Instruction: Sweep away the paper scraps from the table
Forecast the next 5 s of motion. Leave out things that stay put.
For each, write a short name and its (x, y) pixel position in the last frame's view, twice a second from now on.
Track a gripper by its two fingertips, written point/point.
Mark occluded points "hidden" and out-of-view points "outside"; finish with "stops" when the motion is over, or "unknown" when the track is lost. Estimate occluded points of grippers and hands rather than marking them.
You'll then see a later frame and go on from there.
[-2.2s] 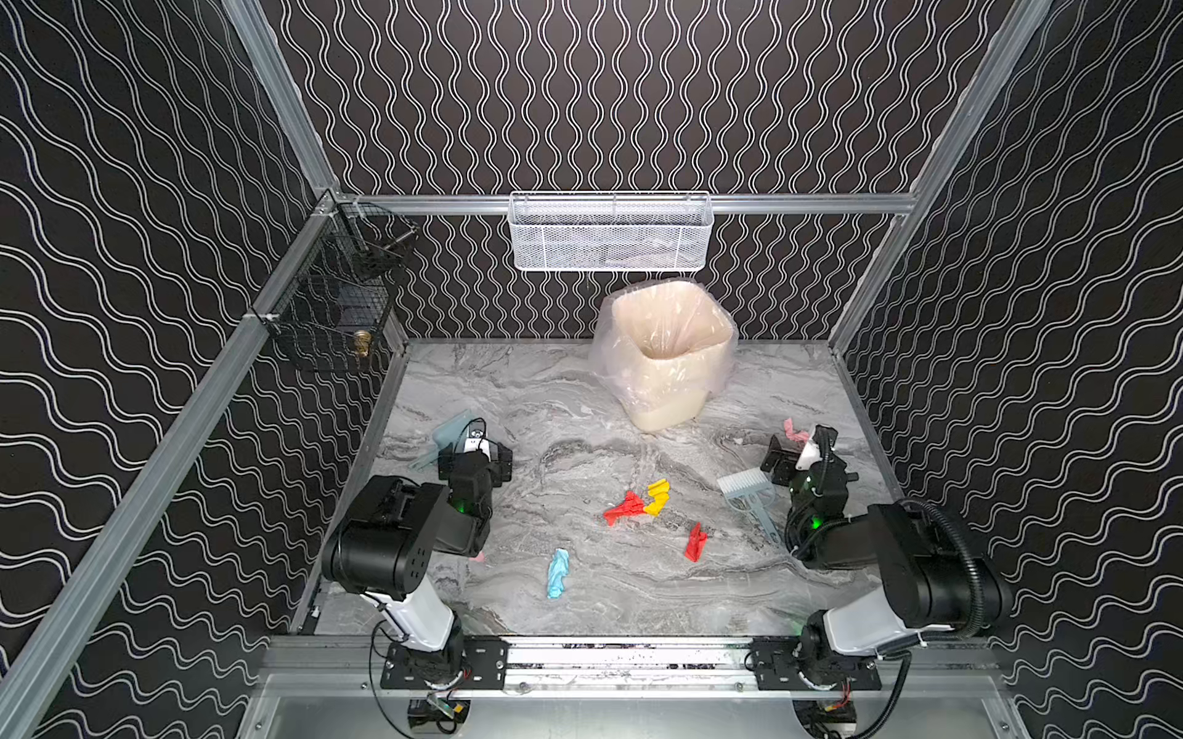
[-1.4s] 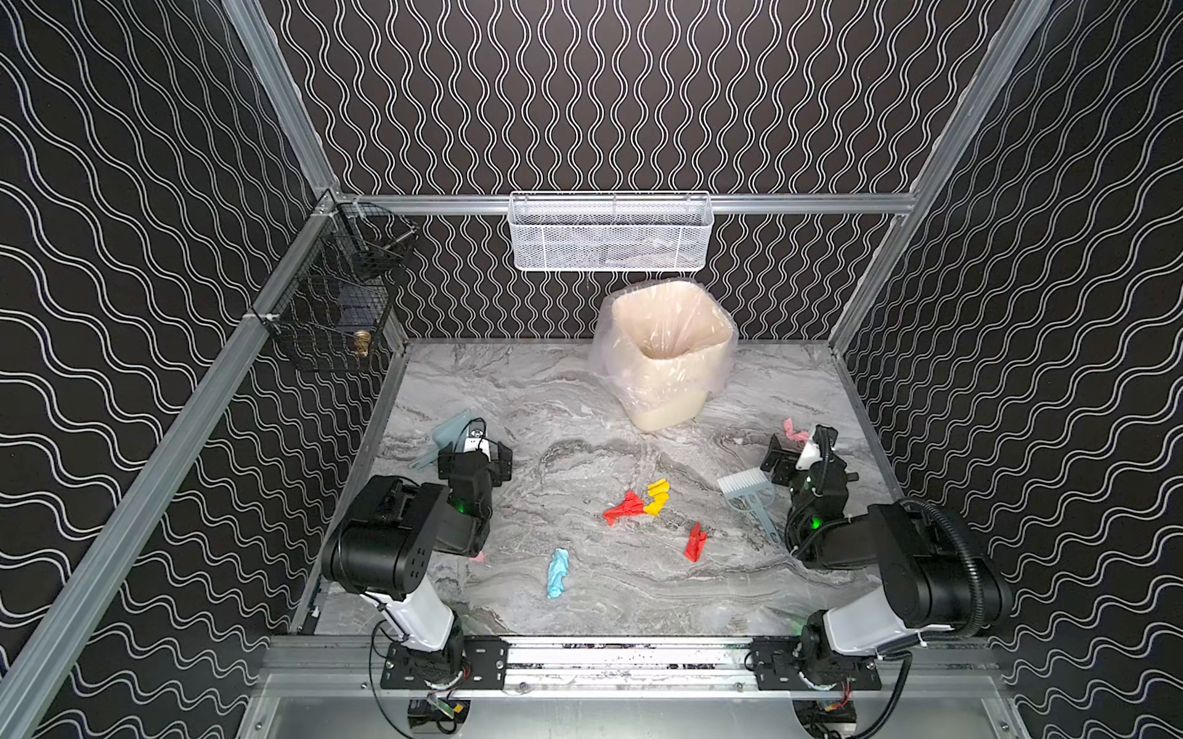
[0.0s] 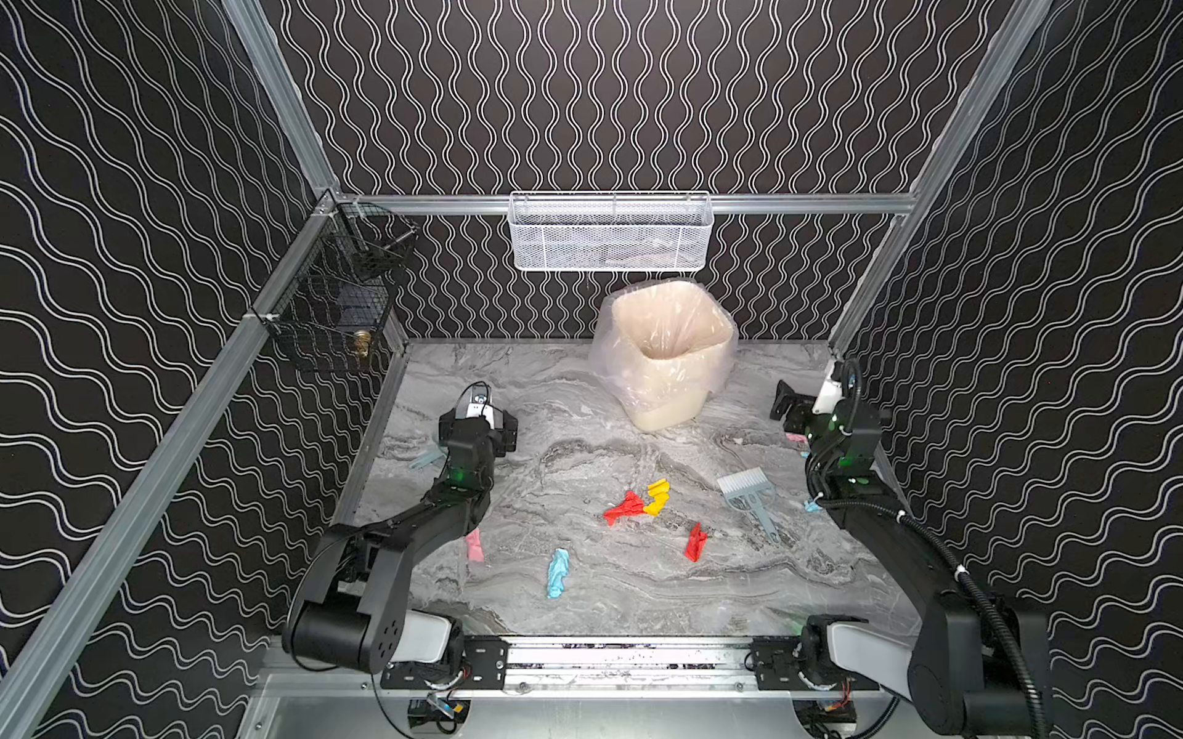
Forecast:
cream bin with plastic liner: (665, 353) (665, 353) (665, 353) (654, 355) (635, 359) (616, 362) stops
robot's left gripper: (455, 411)/(503, 413) (483, 404)/(530, 407) (502, 414)/(546, 419) (504, 417)/(548, 423) (502, 423)/(546, 429) (503, 441)/(546, 445) (514, 456)/(556, 459) stops
robot's right gripper: (786, 381)/(836, 388) (750, 306)/(790, 304) (709, 307)/(737, 307) (675, 327)/(702, 324) (643, 334)/(669, 328) (700, 352)/(736, 351) (743, 462)/(784, 479) (743, 490)/(782, 512) (720, 496)/(760, 513) (730, 507)/(756, 515) (739, 515)/(755, 519)

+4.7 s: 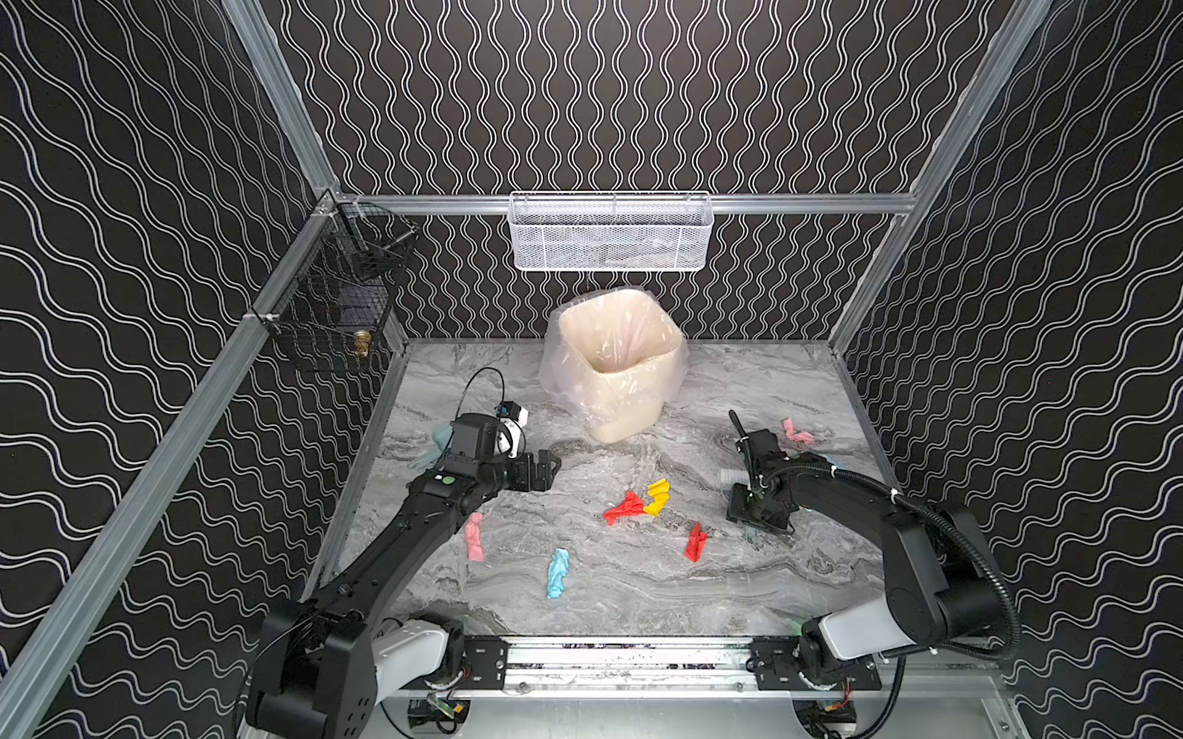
light blue hand brush: (750, 497) (749, 493) (749, 491) (737, 443) (675, 416) (636, 409) (620, 405) (627, 385) (638, 365) (640, 362) (650, 356)
robot's left gripper: (519, 459)/(560, 463) (520, 457)/(562, 461) (523, 458)/(564, 462) (561, 436)/(599, 448) (606, 415)/(636, 422) (617, 409)/(637, 412) (623, 407)/(627, 407) (619, 379)/(622, 379) (639, 360)/(641, 359) stops
robot's right gripper: (731, 511)/(755, 518) (740, 516)/(753, 519) (741, 515)/(748, 516) (734, 469)/(741, 470) (678, 445)/(685, 443) (635, 451)/(642, 448) (627, 453)/(643, 446) (658, 435)/(697, 419) (682, 416)/(691, 406) (682, 417)/(682, 411) (682, 413)/(682, 412)

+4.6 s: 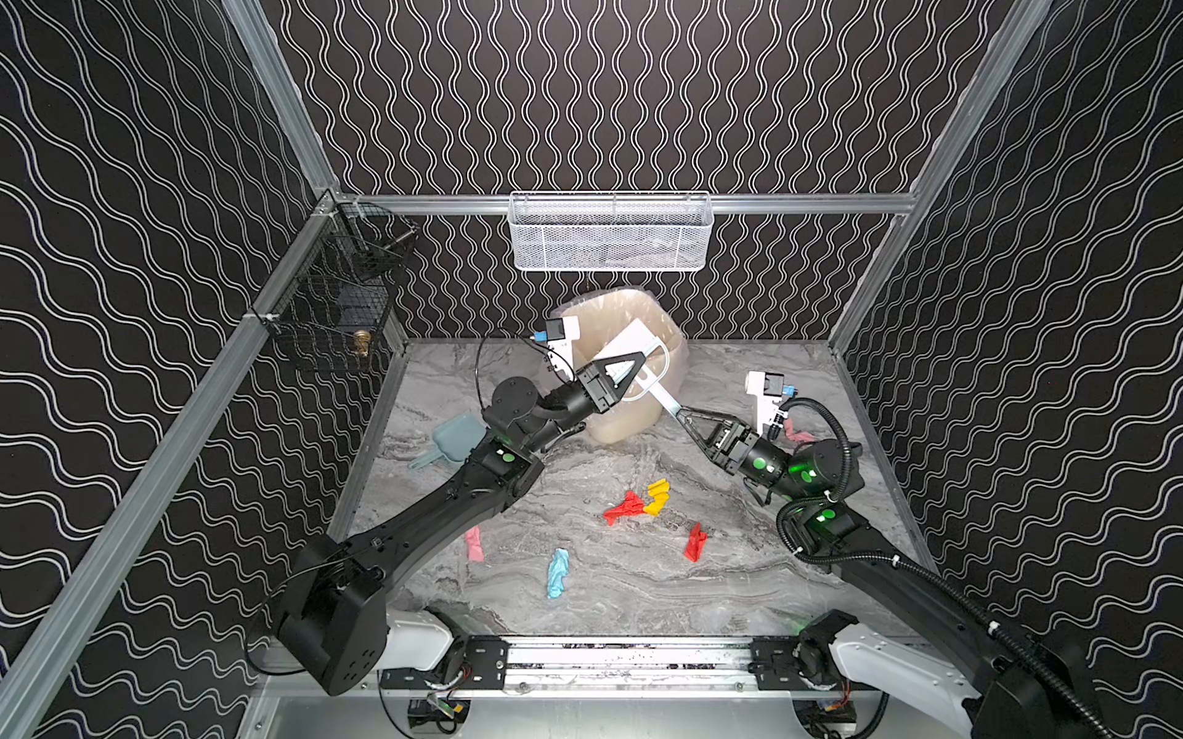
light blue hand brush: (640, 362) (652, 355) (665, 348) (684, 342) (702, 355) (706, 364) stops
small brass piece: (362, 340) (362, 340) (362, 340) (362, 340) (362, 340) (362, 340) (341, 342) (329, 347) stops
robot's left gripper: (640, 356)/(642, 356) (645, 358)/(646, 357) (639, 361)/(653, 357) (576, 365)/(607, 358) (465, 440)/(507, 423) (420, 437)/(463, 421) (421, 446)/(460, 428) (428, 458)/(467, 439) (450, 466)/(488, 447) (443, 479)/(483, 462) (448, 487)/(472, 477)
robot's right gripper: (683, 415)/(683, 411) (682, 413)/(682, 413) (693, 409)/(693, 408) (726, 391)/(727, 391) (745, 402)/(746, 402) (746, 410)/(747, 410) (748, 411)/(749, 411) (753, 413)/(754, 413) stops

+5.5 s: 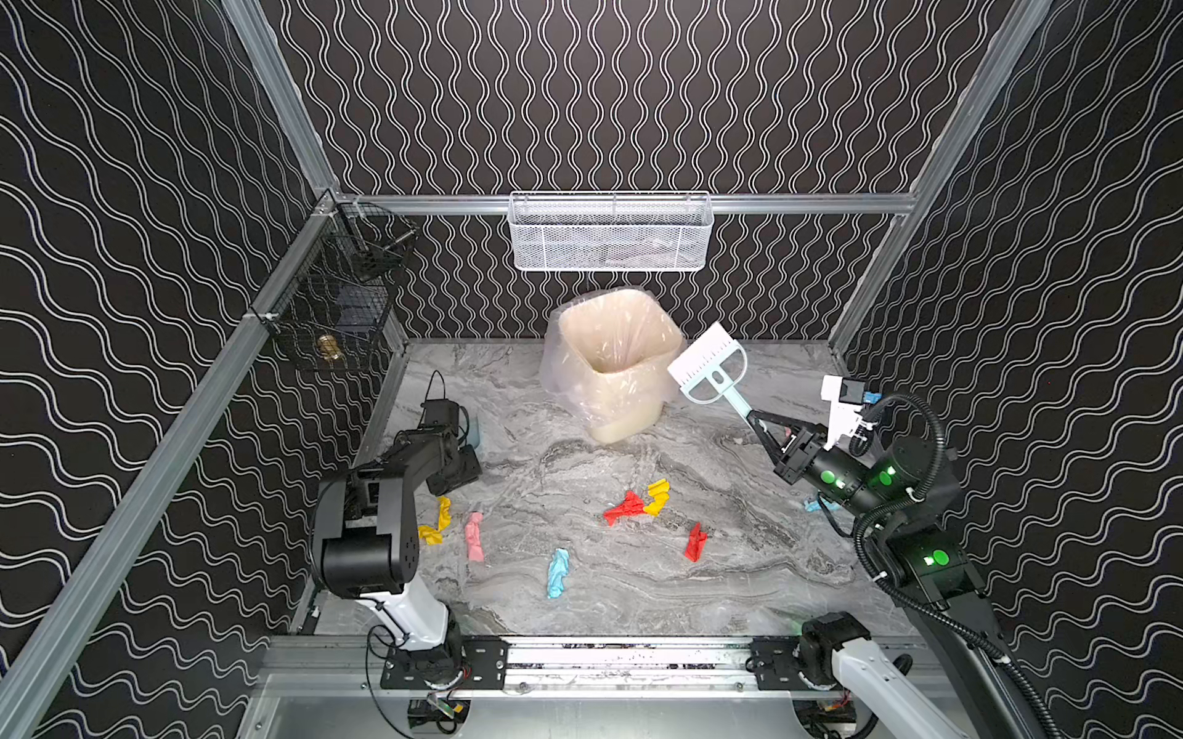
light blue hand brush: (712, 369) (712, 369) (713, 375) (733, 414) (752, 473) (747, 503) (743, 513) (731, 519) (714, 529) (691, 543) (709, 510)
light blue dustpan: (455, 438) (451, 436) (455, 430) (518, 439) (590, 506) (632, 556) (643, 574) (649, 579) (657, 570) (656, 569) (660, 551)
red paper scrap: (695, 541) (695, 541) (695, 541) (695, 541) (695, 541) (695, 541) (695, 541) (695, 543) (684, 550) (657, 563) (660, 546)
robot's left gripper: (454, 482)/(470, 476) (456, 480)/(466, 475) (458, 471)/(468, 467) (503, 485)/(514, 484) (551, 547)/(562, 552) (585, 579)/(594, 588) (598, 595)/(605, 606) (598, 594)/(605, 605) (600, 588)/(607, 598) stops
robot's right gripper: (753, 418)/(755, 417) (754, 418)/(755, 418) (753, 419)/(755, 418) (765, 443)/(767, 443) (774, 485)/(777, 485) (755, 507)/(758, 507) (752, 519)/(755, 519) (734, 519)/(736, 519) (716, 526)/(718, 525) (689, 538)/(690, 537) (724, 510)/(726, 510)

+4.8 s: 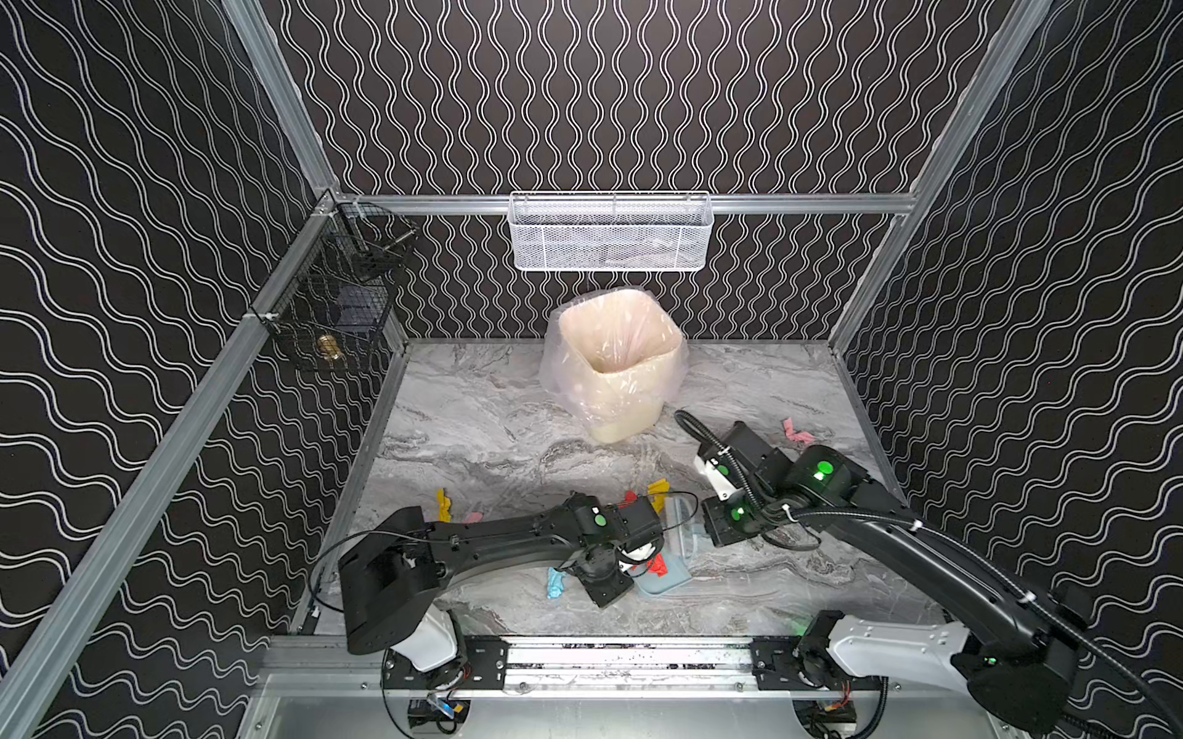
light blue hand brush: (695, 528) (729, 482) (738, 454) (730, 447) (726, 450) (723, 454) (721, 457) (725, 459) (728, 460) hidden hidden
light blue dustpan: (654, 567) (667, 528) (645, 455) (594, 388) (576, 345) (591, 337) (592, 317) (597, 296) (616, 316) (654, 395) (693, 453)
red paper scrap: (656, 560) (667, 524) (642, 462) (590, 399) (569, 354) (587, 343) hidden hidden hidden hidden hidden
robot's left gripper: (602, 585)/(609, 596) (616, 566)/(623, 577) (599, 505)/(609, 514) (541, 432)/(553, 437) (532, 386)/(543, 391) (537, 359)/(547, 367) (547, 344)/(552, 355) (549, 326)/(551, 337) (555, 334)/(563, 344) (591, 435)/(600, 445) (641, 485)/(648, 495)
robot's right gripper: (704, 525)/(706, 524) (757, 488)/(760, 488) (762, 465)/(764, 465) (755, 462)/(757, 462) (752, 464)/(754, 465) (753, 465)/(754, 466) (749, 469)/(751, 469) (748, 471)/(750, 471) (767, 464)/(769, 465) (826, 464)/(829, 465) (841, 490)/(843, 491)

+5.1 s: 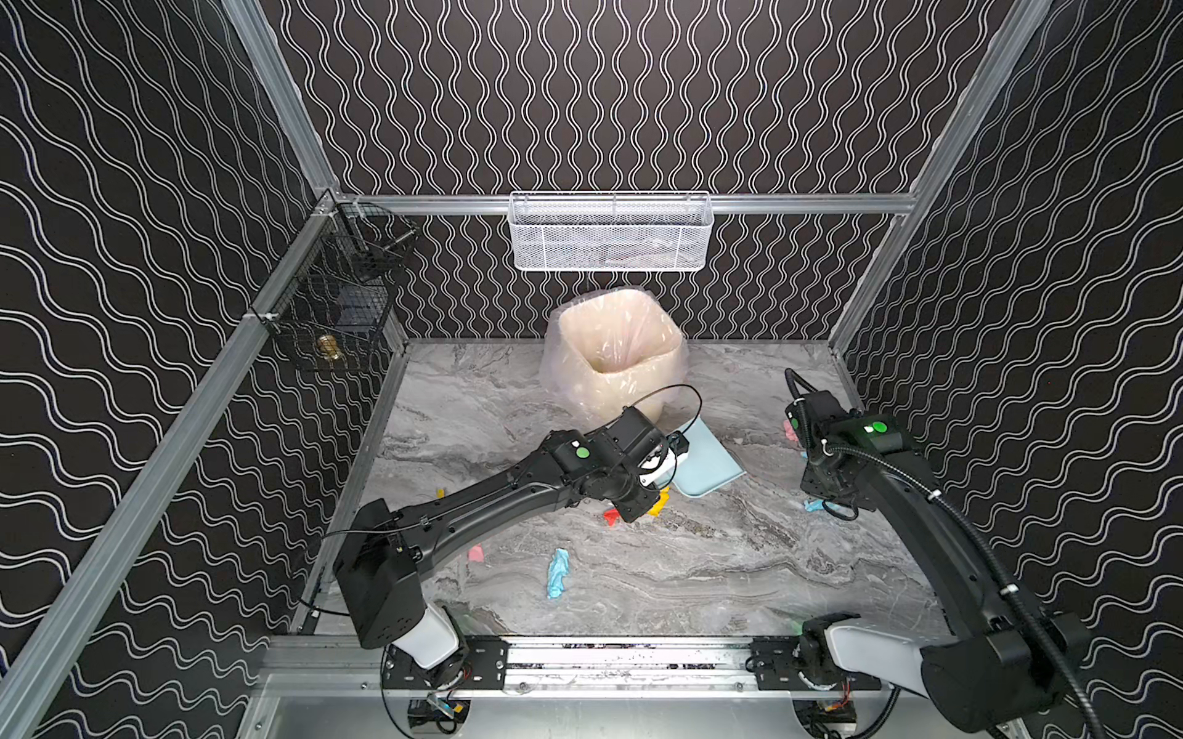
light blue hand brush: hidden (836, 495) (815, 490) (803, 481) (791, 473) (773, 473) (775, 464) (756, 467) (763, 452) (770, 436) (770, 423)
light blue dustpan: (701, 462) (701, 479) (697, 495) (702, 507) (706, 519) (704, 523) (708, 506) (710, 493) (706, 480) (701, 468) (689, 450)
blue paper scrap: (823, 501) (821, 501) (800, 495) (782, 490) (763, 484) (749, 480) (747, 480) (739, 484) (722, 472) (705, 460) (683, 444)
robot's left gripper: (644, 489)/(651, 499) (647, 506)/(653, 516) (643, 519)/(649, 529) (641, 533)/(647, 543) (654, 536)/(660, 546) (654, 533)/(659, 543) (659, 515)/(665, 524) (658, 504)/(664, 513) (652, 508)/(658, 517) (652, 499)/(658, 508) (633, 478)/(641, 488)
robot's right gripper: (844, 491)/(846, 492) (845, 493)/(847, 494) (817, 486)/(820, 487) (790, 476)/(793, 476) (792, 466)/(795, 466) (778, 469)/(780, 468) (779, 458)/(781, 457) (763, 463)/(765, 462) (738, 461)/(740, 460) (787, 437)/(790, 437) (786, 431)/(788, 431)

